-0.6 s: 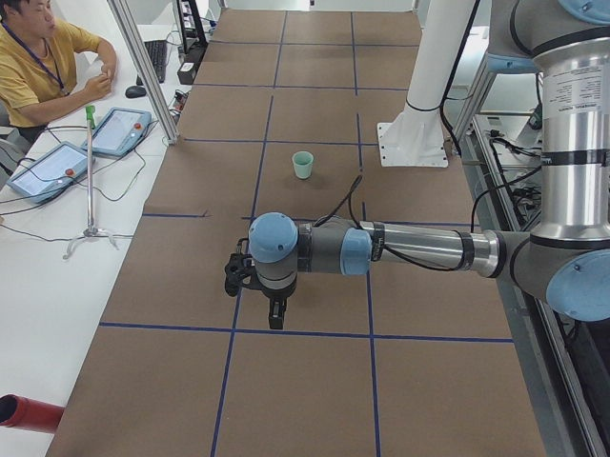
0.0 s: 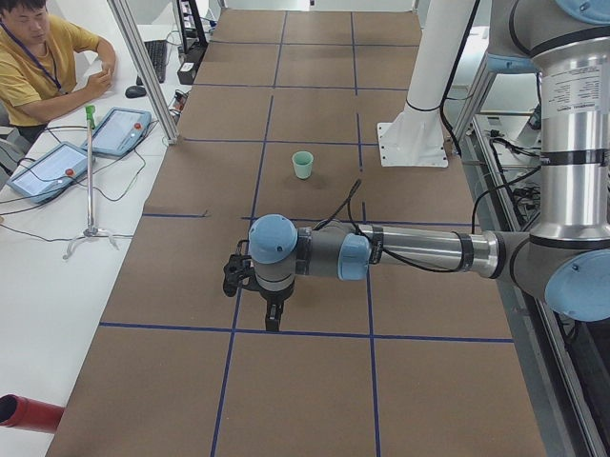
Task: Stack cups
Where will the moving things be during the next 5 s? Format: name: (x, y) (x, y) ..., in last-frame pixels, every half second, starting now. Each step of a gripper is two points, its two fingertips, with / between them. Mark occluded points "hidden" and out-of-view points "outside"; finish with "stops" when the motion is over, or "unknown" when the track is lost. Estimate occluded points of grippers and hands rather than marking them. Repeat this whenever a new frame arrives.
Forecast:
light green cup: hidden hidden hidden (284, 270) (284, 270) (282, 260) (279, 241) (278, 219) (282, 190) (287, 162) (292, 156)
black robot gripper: (272, 331)/(274, 322) (269, 321)/(272, 311) (267, 310)/(270, 300) (266, 301)/(269, 290) (273, 294)/(277, 281) (276, 278)/(280, 265) (276, 253)/(278, 242) (278, 227)/(280, 217) (285, 196)/(290, 188) (292, 166)/(299, 159) (298, 157)/(305, 150)

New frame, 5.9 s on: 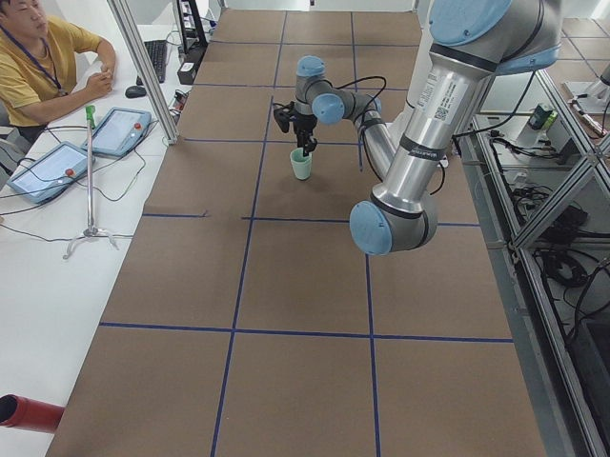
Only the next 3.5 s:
black robot gripper: (306, 156)/(313, 149) (303, 163)/(308, 156) (300, 172)/(304, 163) (286, 218)/(290, 208) (273, 263)/(277, 252) (278, 293)/(281, 281) (283, 322)/(286, 310) (287, 345)/(290, 332)

